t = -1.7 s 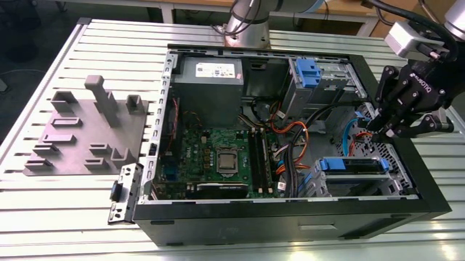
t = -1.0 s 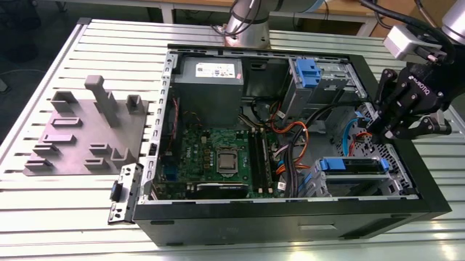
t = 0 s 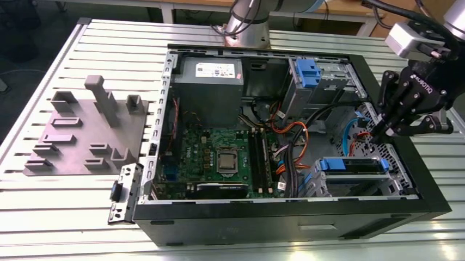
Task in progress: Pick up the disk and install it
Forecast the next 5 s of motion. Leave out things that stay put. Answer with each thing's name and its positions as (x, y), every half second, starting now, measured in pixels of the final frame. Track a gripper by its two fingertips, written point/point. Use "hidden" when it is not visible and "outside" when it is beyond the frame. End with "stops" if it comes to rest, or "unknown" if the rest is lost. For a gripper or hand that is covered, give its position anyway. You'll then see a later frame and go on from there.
gripper: (377, 137)/(379, 140) (373, 138)/(374, 141) (373, 140)/(375, 143) (374, 141)/(376, 144) (371, 141)/(373, 144) (371, 142)/(373, 145) (372, 146)/(374, 150) (371, 148)/(373, 152) (371, 150)/(373, 153) (371, 151)/(373, 155) (367, 152)/(369, 155)

